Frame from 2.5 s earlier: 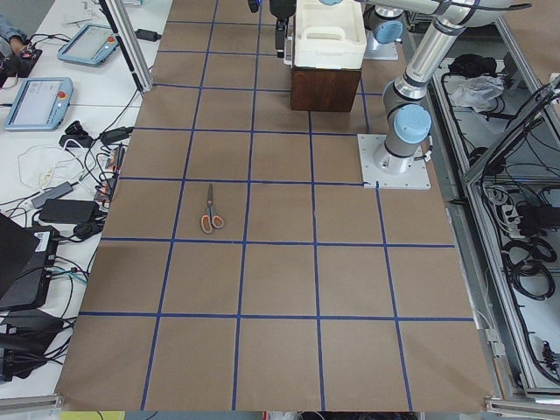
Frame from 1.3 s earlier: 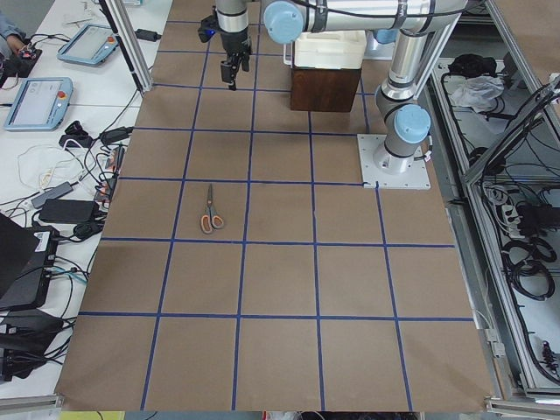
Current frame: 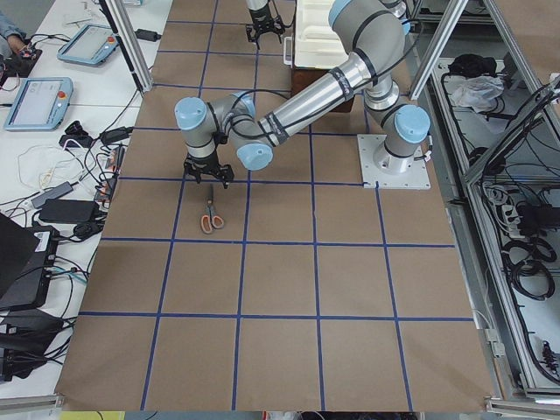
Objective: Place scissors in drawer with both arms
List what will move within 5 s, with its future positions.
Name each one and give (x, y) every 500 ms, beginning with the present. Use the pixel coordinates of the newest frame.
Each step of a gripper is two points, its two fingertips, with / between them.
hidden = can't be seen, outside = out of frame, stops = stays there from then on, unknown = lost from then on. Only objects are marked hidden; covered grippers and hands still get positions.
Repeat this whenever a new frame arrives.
wooden drawer with white handle: (314, 56) (314, 56) (314, 56) (314, 56) (314, 56) (314, 56) (312, 56) (310, 56) (304, 56) (299, 56) (293, 56)
robot's left gripper: (201, 181)/(226, 185) (199, 198)/(223, 202) (198, 204)/(221, 208) (199, 207)/(222, 210) (200, 209)/(223, 212) (202, 211)/(220, 214) (205, 213)/(214, 215) (205, 213)/(212, 214) (200, 212)/(217, 214) (201, 214)/(219, 216) (204, 216)/(217, 218)
robot's right gripper: (262, 50)/(281, 44) (265, 56)/(284, 50) (269, 57)/(288, 50) (270, 59)/(289, 51) (271, 59)/(290, 52) (272, 62)/(290, 54) (272, 64)/(289, 56) (265, 65)/(284, 57) (260, 63)/(278, 56) (253, 63)/(272, 57) (248, 62)/(267, 55)

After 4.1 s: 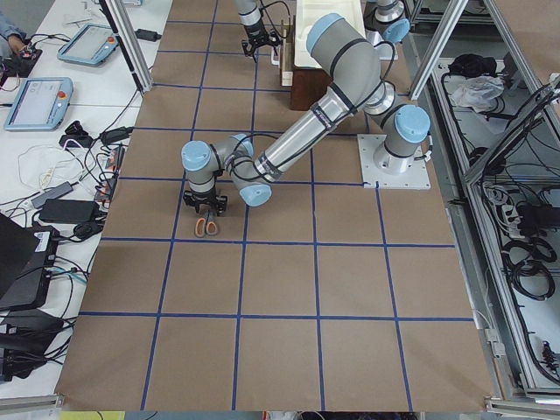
orange-handled scissors: (207, 217) (208, 217) (208, 218) (208, 212) (206, 200) (205, 188) (216, 155) (232, 111) (244, 82) (248, 73) (253, 63)
wooden drawer with white handle: (304, 56) (298, 56) (293, 56) (287, 56) (283, 56) (278, 56) (274, 56) (271, 56) stops
robot's left gripper: (200, 211)/(218, 214) (201, 214)/(219, 217) (204, 216)/(217, 218) (205, 215)/(215, 217) (205, 213)/(213, 214) (203, 191)/(212, 192) (207, 153)/(216, 155) (223, 112)/(233, 114) (246, 68)/(256, 71) (249, 61)/(259, 63) (249, 61)/(259, 63)
robot's right gripper: (259, 63)/(277, 56) (252, 63)/(271, 57) (248, 62)/(266, 55) (242, 61)/(261, 55) (237, 62)/(256, 56) (234, 62)/(253, 56) (232, 62)/(251, 56) (228, 62)/(247, 56) (227, 62)/(246, 56) (227, 60)/(246, 54) (228, 40)/(248, 34)

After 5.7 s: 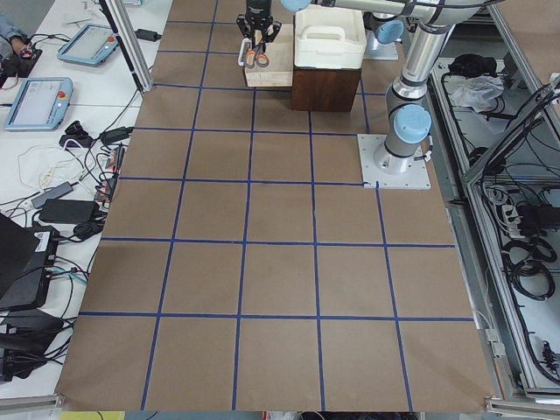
orange-handled scissors: (257, 51) (259, 46) (261, 41) (263, 41) (266, 45) (269, 51) (271, 54) (273, 57) (274, 59) stops
robot's left gripper: (254, 51)/(263, 52) (258, 40)/(267, 41) (257, 40)/(265, 41) (259, 41)/(267, 42) (264, 48)/(272, 49) (266, 53)/(274, 54) (269, 55)/(276, 56) (270, 57)/(277, 58) (270, 59)/(278, 59) stops
robot's right gripper: (231, 2)/outside outside outside outside outside outside outside outside outside outside outside

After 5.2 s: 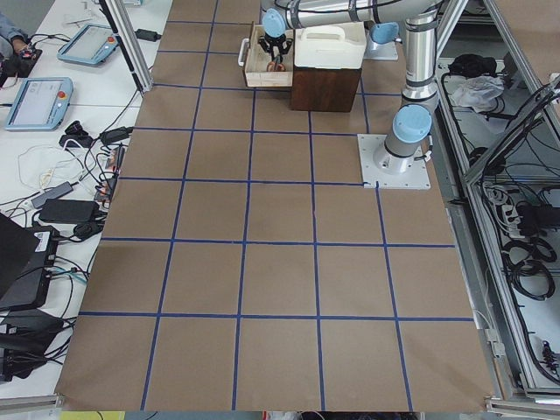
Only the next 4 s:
robot's left gripper: (274, 61)/(281, 62) (274, 61)/(281, 62) (274, 61)/(281, 62) (268, 56)/(281, 58) (259, 37)/(274, 39) (253, 38)/(270, 35) (253, 54)/(267, 44) (267, 63)/(274, 46) (272, 65)/(272, 46)

